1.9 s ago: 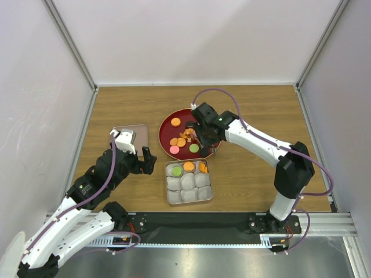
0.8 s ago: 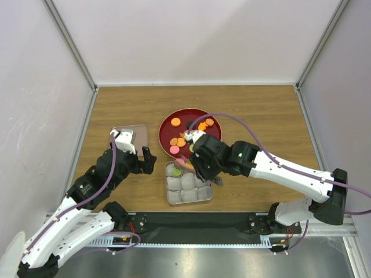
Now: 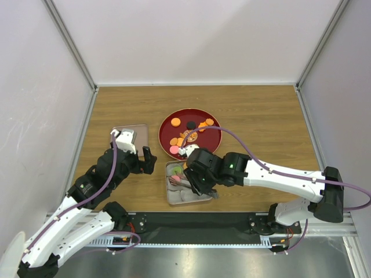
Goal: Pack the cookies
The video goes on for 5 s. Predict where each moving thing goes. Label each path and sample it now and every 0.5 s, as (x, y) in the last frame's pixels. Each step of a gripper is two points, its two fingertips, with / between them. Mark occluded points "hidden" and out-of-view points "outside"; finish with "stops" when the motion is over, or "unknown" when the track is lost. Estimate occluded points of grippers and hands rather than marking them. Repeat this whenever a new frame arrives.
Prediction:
metal tongs: (193, 186) (192, 188) (192, 188) (202, 159) (194, 142) (193, 141) (194, 141) (203, 144) (206, 172) (205, 182) (204, 183)
orange swirl cookie: (184, 135) (184, 135) (184, 135) (184, 135) (184, 135) hidden hidden (191, 133) (189, 164) (189, 175) (187, 183)
robot's right gripper: (194, 190)/(199, 186) (193, 192)/(199, 187) (193, 192)/(200, 186) (200, 161)/(207, 157) (191, 144)/(198, 140) (190, 143)/(197, 139) (194, 142)/(197, 140) (204, 150)/(208, 148) (207, 181)/(210, 178) (206, 186)/(209, 183) (203, 188)/(208, 183)

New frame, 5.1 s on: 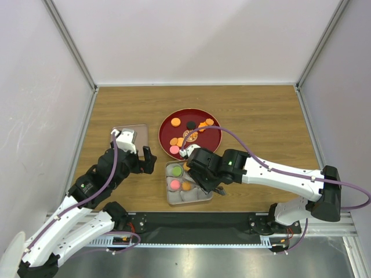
metal tongs: (203, 184) (204, 169) (204, 146) (203, 139) (203, 140) (204, 139) (206, 143) (211, 165) (218, 187) stops
orange flower cookie: (202, 128) (202, 128) hidden hidden hidden hidden (194, 132) (196, 152) (201, 175) (203, 178) (204, 179)
robot's right gripper: (203, 188)/(208, 183) (203, 171)/(210, 166) (203, 148)/(211, 144) (200, 145)/(210, 141) (201, 145)/(208, 142) (202, 145)/(208, 142) (205, 141)/(211, 139) (211, 169)/(217, 165) (218, 189)/(224, 185) stops

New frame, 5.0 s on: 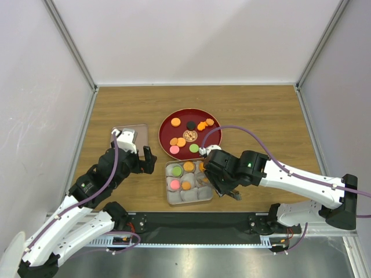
metal tongs: (219, 188) (213, 178) (200, 159) (191, 149) (191, 150) (191, 147) (193, 146) (196, 146) (199, 150) (201, 166) (200, 190)
orange round cookie: (181, 142) (181, 142) (181, 142) hidden hidden hidden (182, 139) (185, 137) (186, 141) (184, 158) (181, 184)
robot's right gripper: (217, 191)/(225, 186) (213, 185)/(221, 180) (195, 157)/(203, 152) (189, 153)/(197, 147) (190, 152)/(199, 147) (192, 149)/(200, 144) (192, 149)/(199, 145) (197, 151)/(203, 147) (201, 139)/(207, 136) (201, 172)/(207, 168) (202, 195)/(207, 190)

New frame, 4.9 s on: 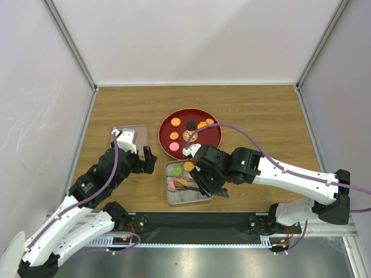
metal tongs: (201, 189) (197, 195) (195, 197) (194, 197) (194, 197) (195, 186) (197, 167) (192, 146) (184, 141) stops
orange round cookie: (182, 182) (179, 190) (177, 192) (177, 194) (176, 196) stops
robot's right gripper: (203, 192)/(208, 186) (198, 198)/(203, 193) (196, 201)/(201, 196) (196, 202)/(202, 196) (195, 203)/(202, 196) (195, 203)/(202, 196) (199, 185)/(207, 179) (190, 150)/(198, 146) (182, 144)/(190, 139) stops

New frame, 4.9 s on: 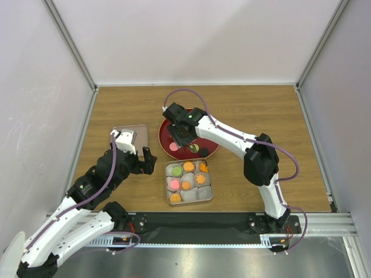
metal tongs: (183, 141) (183, 141) (184, 142) (189, 139) (197, 143) (210, 170) (212, 194) (210, 200) stops
orange round cookie: hidden hidden hidden (180, 129) (183, 132) (189, 160) (191, 186) (190, 192) (191, 194) stops
robot's right gripper: (182, 145)/(190, 141) (182, 145)/(189, 141) (183, 147)/(189, 143) (188, 141)/(194, 138) (195, 143)/(201, 140) (212, 176)/(217, 172) (214, 199)/(219, 195) (211, 203)/(216, 199) stops

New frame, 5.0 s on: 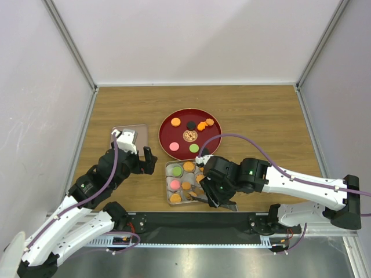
metal tongs: (210, 200) (210, 199) (206, 174) (197, 144) (197, 133) (199, 125) (201, 126) (201, 127) (201, 128) (201, 130) (214, 164)
black round cookie: (191, 125) (191, 125) (191, 125) hidden hidden (192, 124) (193, 123) (193, 123) (192, 124) (191, 124) (198, 155)
robot's right gripper: (210, 204)/(217, 199) (210, 204)/(217, 199) (205, 179)/(212, 174) (195, 145)/(203, 142) (197, 134)/(205, 131) (197, 131)/(205, 128) (199, 129)/(208, 126) (198, 131)/(206, 128) (199, 131)/(205, 129) (200, 133)/(206, 131) (212, 168)/(218, 165)

